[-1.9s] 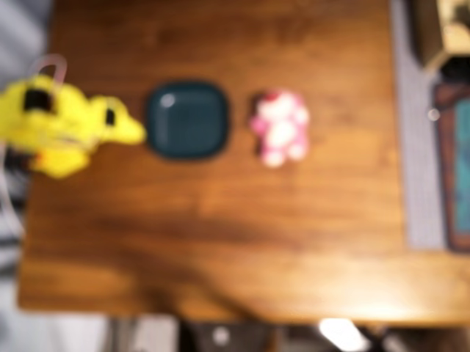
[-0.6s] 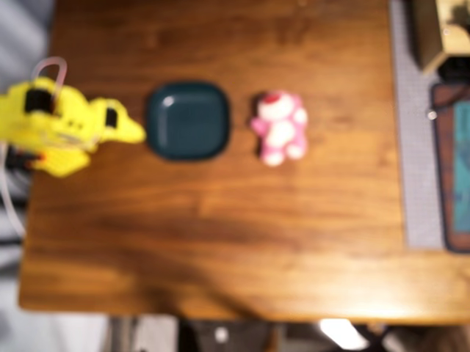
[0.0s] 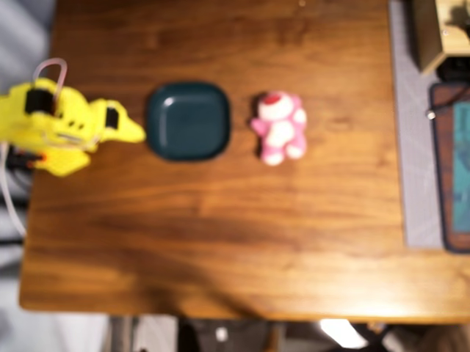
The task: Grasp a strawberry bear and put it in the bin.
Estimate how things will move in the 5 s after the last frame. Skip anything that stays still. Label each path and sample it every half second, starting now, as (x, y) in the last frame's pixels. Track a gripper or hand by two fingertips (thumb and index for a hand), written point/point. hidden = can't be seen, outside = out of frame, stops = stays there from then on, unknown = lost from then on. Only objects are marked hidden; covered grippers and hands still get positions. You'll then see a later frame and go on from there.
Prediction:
yellow robot gripper: (144, 136)/(140, 137) (144, 136)/(140, 137) (144, 136)/(140, 137) (144, 136)/(140, 137) (144, 136)/(140, 137) (145, 135)/(140, 136) (146, 133)/(141, 134) (180, 123)/(164, 126) (224, 112)/(191, 116) (265, 109)/(219, 115) (287, 116)/(240, 122)

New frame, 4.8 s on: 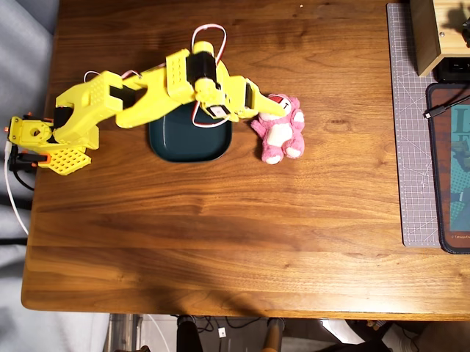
pink plush bear: (279, 128) (279, 128) (279, 128) (279, 128) (279, 128) (279, 128) (278, 129) (279, 129) (278, 129) (267, 122) (264, 122)
yellow robot gripper: (285, 114)/(238, 120) (290, 120)/(244, 126) (292, 122)/(247, 126) (293, 119)/(249, 123) (293, 119)/(249, 123) (289, 125)/(248, 127) (286, 128)/(248, 129) (286, 128)/(249, 130) (284, 129)/(248, 130) (267, 129)/(246, 126) (262, 129)/(244, 125)

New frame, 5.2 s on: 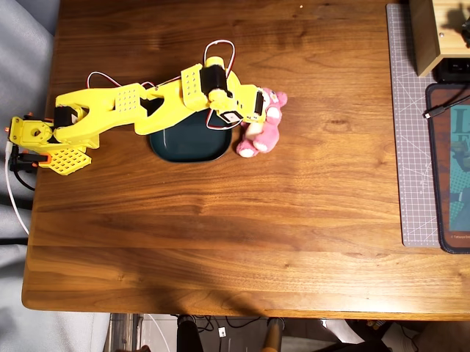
pink plush bear: (262, 122) (273, 121) (284, 121) (293, 120) (287, 118) (274, 113) (261, 122) (272, 122) (291, 120) stops
yellow robot gripper: (259, 128)/(243, 124) (268, 123)/(243, 123) (278, 119)/(244, 122) (284, 115)/(243, 121) (280, 113)/(240, 119) (270, 106)/(239, 112) (253, 117)/(240, 120) (261, 116)/(241, 121) (283, 109)/(248, 119) (296, 105)/(258, 117) (309, 101)/(268, 115)
human hand: outside outside outside outside (340, 117)/(304, 119) (321, 116)/(282, 124) (360, 134)/(325, 135) outside outside outside (369, 123)/(344, 122)

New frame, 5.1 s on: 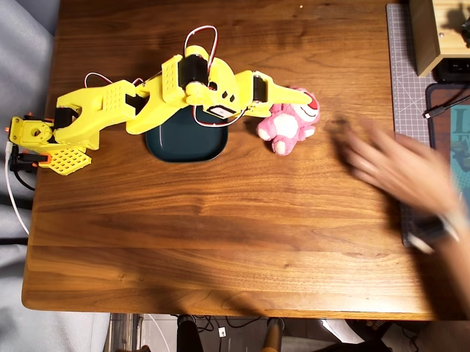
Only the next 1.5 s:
pink plush bear: (291, 120) (280, 120) (268, 120) (257, 120)
yellow robot gripper: (311, 100)/(270, 114) (304, 117)/(268, 127) (297, 135)/(265, 140) (290, 153)/(262, 153)
human hand: (369, 123)/(344, 122) (371, 135)/(348, 132) (373, 148)/(352, 141) (375, 160)/(355, 151)

